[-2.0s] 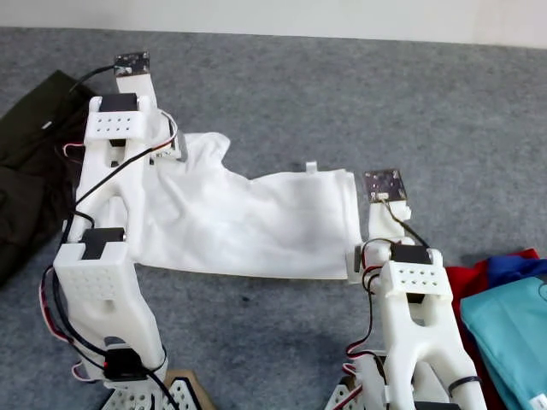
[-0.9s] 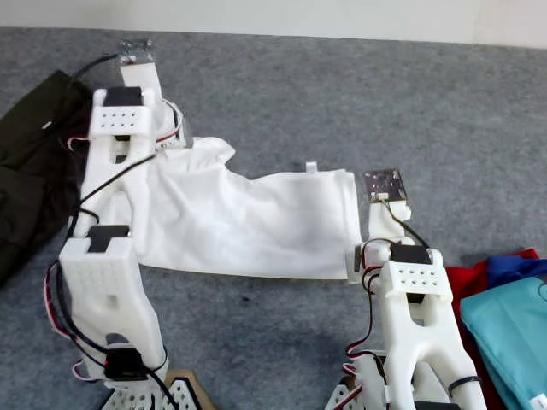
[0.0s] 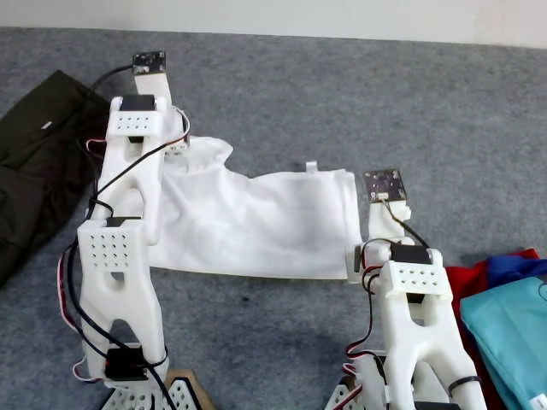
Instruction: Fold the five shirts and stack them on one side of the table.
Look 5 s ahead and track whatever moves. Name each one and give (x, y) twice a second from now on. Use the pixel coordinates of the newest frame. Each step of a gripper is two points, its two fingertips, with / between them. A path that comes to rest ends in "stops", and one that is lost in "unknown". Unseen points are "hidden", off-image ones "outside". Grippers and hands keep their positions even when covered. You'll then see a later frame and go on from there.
white shirt: (222, 214) (222, 214) (222, 214) (222, 216) (222, 217) (222, 217) (222, 217) (222, 217) (222, 216) (223, 219) (225, 224)
left gripper: (178, 160)/(169, 161) (169, 162)/(164, 163) (162, 185)/(156, 185) (139, 228)/(134, 227) (138, 249)/(128, 247) (141, 209)/(115, 214) (166, 164)/(138, 164) (170, 163)/(145, 163) (161, 161)/(148, 161) (152, 175)/(146, 175) (148, 205)/(142, 205)

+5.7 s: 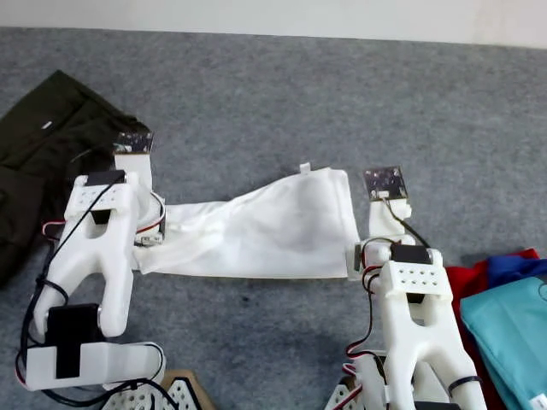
left gripper: (143, 248)/(137, 247) (142, 251)/(133, 250) (147, 258)/(124, 258) (135, 230)/(117, 231) (133, 196)/(124, 196) (125, 196)/(118, 196) (115, 203)/(108, 203) (108, 210)/(101, 210) (105, 216)/(98, 216) (102, 222)/(95, 222) (130, 227)/(122, 227)
right gripper: (350, 268)/(359, 268) (350, 268)/(359, 268) (350, 268)/(359, 268) (350, 268)/(359, 268) (350, 268)/(359, 268) (342, 263)/(351, 262) (332, 256)/(342, 255) (324, 244)/(334, 243) (316, 225)/(329, 225) (309, 206)/(323, 206) (322, 229)/(342, 230)

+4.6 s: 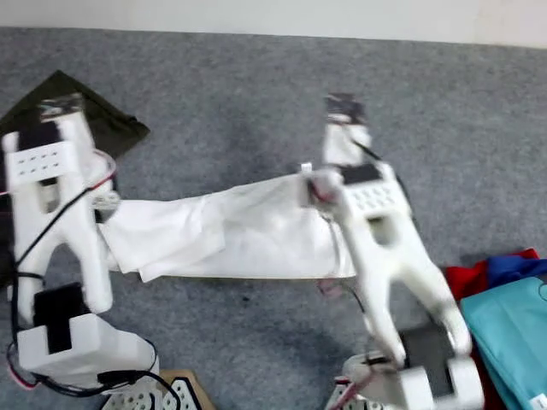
white shirt: (227, 232) (227, 232) (227, 231) (227, 231) (219, 231) (201, 231) (176, 231) (159, 229) stops
left gripper: (102, 223)/(94, 223) (137, 228)/(129, 228) (156, 226)/(131, 228) (153, 224)/(128, 226) (140, 224)/(118, 226) (110, 226)/(97, 228) (81, 227)/(73, 229) (62, 229)/(54, 231) (55, 230)/(47, 232) (66, 220)/(58, 223) (98, 216)/(90, 219)
right gripper: (308, 202)/(322, 202) (326, 236)/(347, 237) (322, 218)/(347, 219) (323, 219)/(336, 219) (306, 222)/(313, 222) (264, 229)/(271, 227) (205, 233)/(211, 229) (154, 235)/(159, 231) (128, 247)/(135, 235) (155, 245)/(167, 227) (204, 244)/(215, 224)

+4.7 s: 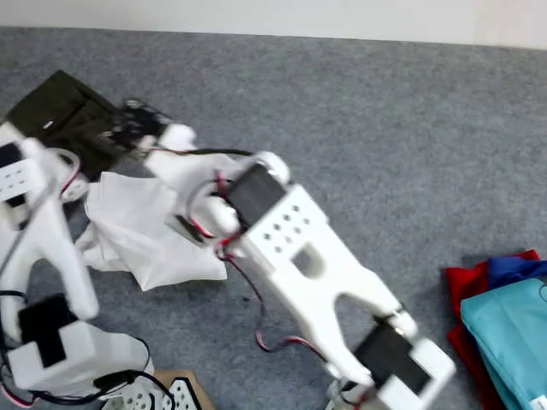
white shirt: (155, 229) (155, 229) (155, 229) (154, 230) (153, 232) (153, 232) (153, 232) (147, 227) (143, 226) (154, 227) (218, 216)
left gripper: (74, 214)/(66, 216) (114, 218)/(106, 220) (124, 225)/(116, 227) (100, 231)/(93, 233) (85, 234)/(79, 236) (80, 236)/(74, 238) stops
right gripper: (178, 239)/(191, 220) (222, 247)/(230, 226) (249, 251)/(253, 230) (244, 250)/(248, 228) (236, 249)/(239, 225) (188, 251)/(212, 235) (192, 254)/(219, 238) (185, 249)/(208, 234) (189, 242)/(198, 237) (202, 236)/(208, 233) (267, 218)/(273, 215)

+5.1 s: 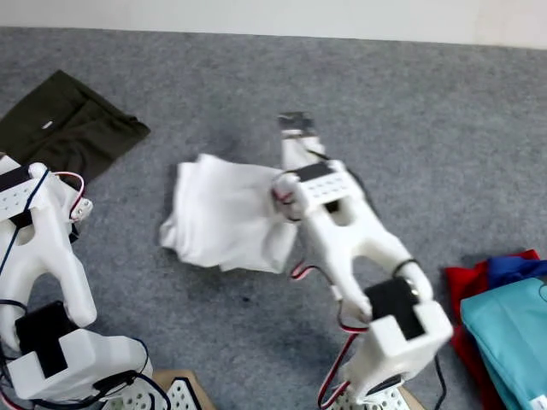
white shirt: (233, 214) (238, 213) (242, 213) (262, 210) (343, 198) (480, 218) (512, 264) (536, 304) (531, 320) (531, 328) (533, 334)
right gripper: (283, 214)/(289, 211) (287, 215)/(293, 213) (291, 217)/(297, 215) (312, 215)/(318, 213) (399, 198)/(405, 200) (485, 231)/(490, 235) (508, 294)/(512, 299) (526, 348)/(527, 354) (519, 365)/(519, 372) (518, 359)/(518, 378) (480, 306)/(491, 323)

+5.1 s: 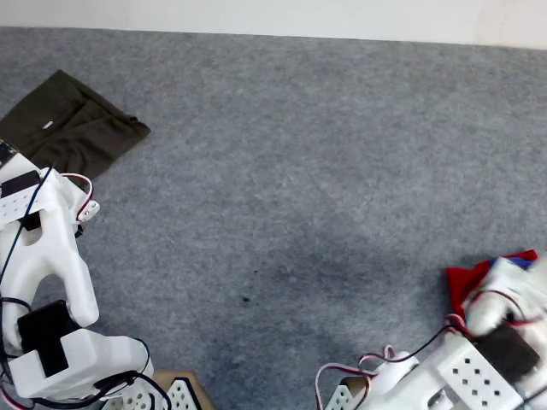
dark olive shirt: (50, 167) (50, 167) (50, 167) (50, 167) (50, 167) (50, 167) (48, 172) (47, 180) (47, 189) (49, 196) (53, 215)
left gripper: (84, 233)/(77, 236) outside outside outside outside (3, 261)/(0, 264) outside outside (19, 313)/(13, 315) (63, 323)/(56, 321) (89, 335)/(84, 330)
right gripper: (470, 295)/(484, 309) (430, 276)/(446, 286) (391, 257)/(408, 263) (351, 238)/(370, 240) (344, 243)/(363, 243) (344, 244)/(363, 244) (324, 238)/(342, 235) (262, 208)/(281, 201) (188, 172)/(206, 161) (173, 176)/(191, 165) (165, 184)/(182, 173)

